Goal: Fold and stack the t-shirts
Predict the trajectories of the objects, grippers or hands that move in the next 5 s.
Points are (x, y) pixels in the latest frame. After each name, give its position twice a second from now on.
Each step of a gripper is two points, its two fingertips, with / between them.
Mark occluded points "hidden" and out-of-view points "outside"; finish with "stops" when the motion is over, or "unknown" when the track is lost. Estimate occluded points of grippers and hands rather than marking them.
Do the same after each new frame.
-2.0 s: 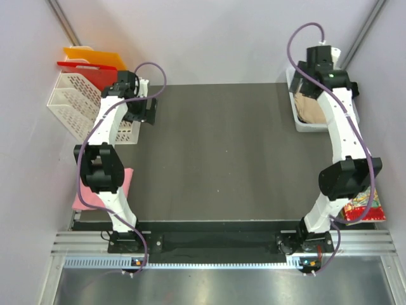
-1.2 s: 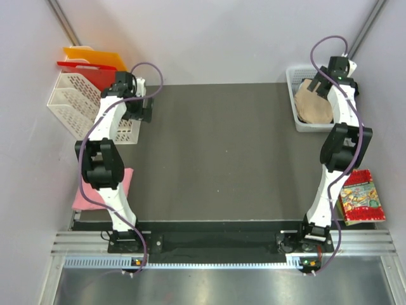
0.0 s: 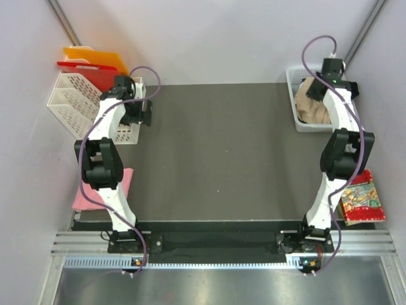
tan t-shirt: (316, 102) (208, 91) (220, 160) (220, 160) (220, 160) (220, 160) (220, 160) (220, 160) (220, 160) (220, 160) (220, 153)
robot's left gripper: (130, 125)/(150, 125) (132, 125)/(152, 125) (135, 126)/(154, 126) (160, 147)/(173, 155) (157, 175)/(169, 183) (165, 182)/(175, 188) (172, 184)/(172, 184) (172, 171)/(172, 171) (161, 180)/(173, 186) (168, 183)/(173, 185) (172, 148)/(172, 148)
robot's right gripper: (309, 95)/(310, 95) (223, 82)/(223, 82) (239, 159)/(255, 157) (245, 149)/(263, 149) (254, 141)/(272, 142) (254, 139)/(271, 140) (256, 143)/(272, 145) (258, 152)/(267, 153) (258, 152)/(266, 154) (258, 153)/(264, 154) (259, 143)/(259, 143)

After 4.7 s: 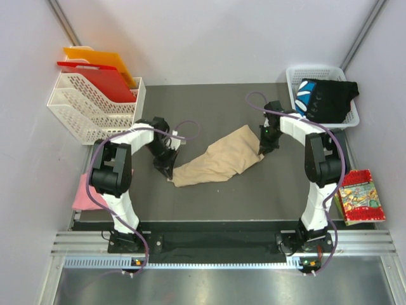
tan t-shirt: (220, 159) (220, 148) (220, 138) (221, 132) (219, 138) (211, 159) stops
robot's left gripper: (172, 178)/(172, 178) (162, 107)/(162, 107) (156, 127)/(156, 127) (147, 75)/(147, 75) (144, 145)/(144, 145) (149, 175)/(151, 176) (141, 172)/(151, 182) (163, 132)/(174, 141) (159, 143)/(170, 150) (153, 149)/(163, 154) (161, 153)/(161, 153)
robot's right gripper: (260, 154)/(261, 154) (259, 116)/(259, 116) (269, 143)/(269, 143) (266, 101)/(267, 101) (261, 180)/(282, 182) (255, 133)/(274, 137) (267, 140)/(278, 142) (272, 145)/(274, 145) stops

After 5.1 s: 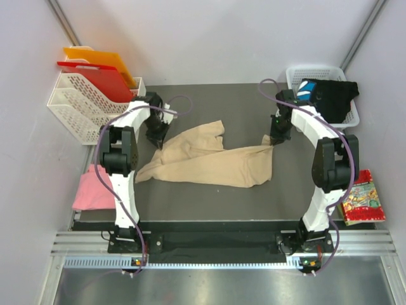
tan t-shirt: (209, 159) (211, 124) (221, 139) (221, 140) (221, 140) (221, 140) (218, 141) stops
robot's left gripper: (161, 149)/(161, 149) (158, 115)/(158, 115) (154, 135)/(154, 135) (154, 133)/(154, 133) (153, 136)/(153, 136) stops
robot's right gripper: (272, 144)/(273, 144) (272, 112)/(272, 112) (274, 194)/(291, 198) (262, 123)/(275, 125) (271, 134)/(281, 135) (273, 137)/(275, 138) (277, 143)/(278, 143) (271, 165)/(289, 168) (279, 123)/(292, 127) (275, 137)/(286, 141) (272, 143)/(275, 144)

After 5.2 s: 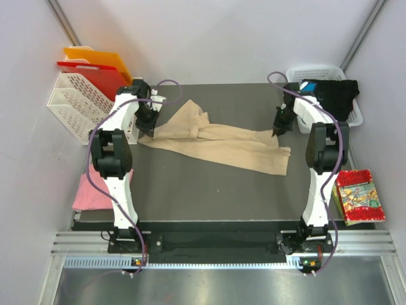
tan t-shirt: (218, 140) (215, 122) (213, 116) (210, 134) (212, 121) (213, 135) (223, 164) (220, 149) (217, 151) (215, 154) (214, 154)
robot's left gripper: (152, 137)/(152, 137) (140, 94)/(140, 94) (107, 81)/(107, 81) (126, 92)/(126, 92) (114, 86)/(114, 86) (90, 73)/(90, 73) (142, 116)/(142, 116) (146, 135)/(146, 135) (144, 161)/(151, 163) (144, 135)/(157, 139) (165, 137)/(173, 140)
robot's right gripper: (273, 136)/(274, 136) (279, 93)/(279, 93) (305, 103)/(306, 103) (294, 88)/(294, 88) (300, 103)/(300, 103) (330, 95)/(330, 95) (289, 108)/(289, 108) (289, 124)/(289, 125) (284, 141)/(285, 141) (283, 158)/(283, 158) (283, 161)/(283, 161)

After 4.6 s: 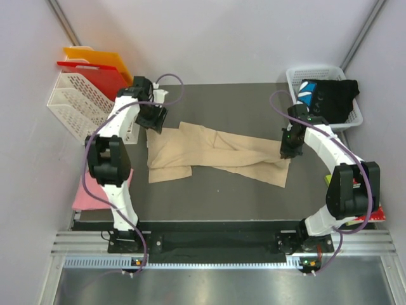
tan t-shirt: (214, 154) (214, 154) (214, 154) (214, 154) (215, 146) (215, 133) (216, 129) (209, 162) (211, 176) (219, 170) (225, 155)
robot's left gripper: (150, 129)/(161, 133) (167, 133)/(175, 136) (177, 122)/(187, 125) (185, 124)/(186, 124) (180, 105)/(180, 105) (160, 65)/(160, 65) (131, 52)/(131, 52) (78, 95)/(78, 95) (102, 96)/(102, 96) (153, 95)/(153, 95) (159, 85)/(159, 85)
robot's right gripper: (283, 158)/(283, 158) (282, 162)/(283, 162) (281, 162)/(281, 162) (279, 160)/(279, 160) (277, 149)/(277, 149) (279, 113)/(279, 113) (299, 112)/(299, 112) (327, 143)/(327, 143) (315, 140)/(315, 140) (289, 136)/(289, 136) (287, 107)/(288, 107)

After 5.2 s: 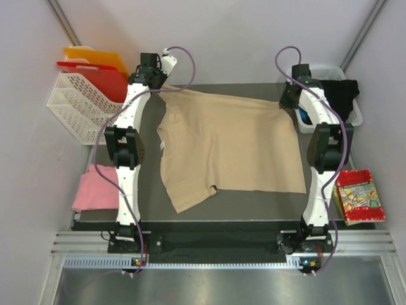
tan t-shirt: (227, 146) (226, 145) (226, 151) (226, 159) (226, 161) (226, 163) (224, 164) (220, 162) stops
robot's left gripper: (156, 85)/(156, 85) (156, 84)/(156, 84) (160, 98)/(160, 98) (158, 124)/(158, 124) (160, 127)/(169, 134) (174, 135)/(178, 138) (164, 149)/(166, 151) (151, 138)/(153, 139) (166, 131)/(168, 132) (166, 139)/(168, 141) (165, 139)/(167, 140)
robot's right gripper: (283, 107)/(283, 107) (281, 108)/(281, 108) (289, 112)/(289, 112) (279, 142)/(287, 144) (278, 125)/(291, 127) (277, 138)/(286, 140) (279, 140)/(287, 142) (279, 131)/(285, 133) (265, 130)/(275, 132) (261, 126)/(270, 128) (270, 146)/(277, 147)

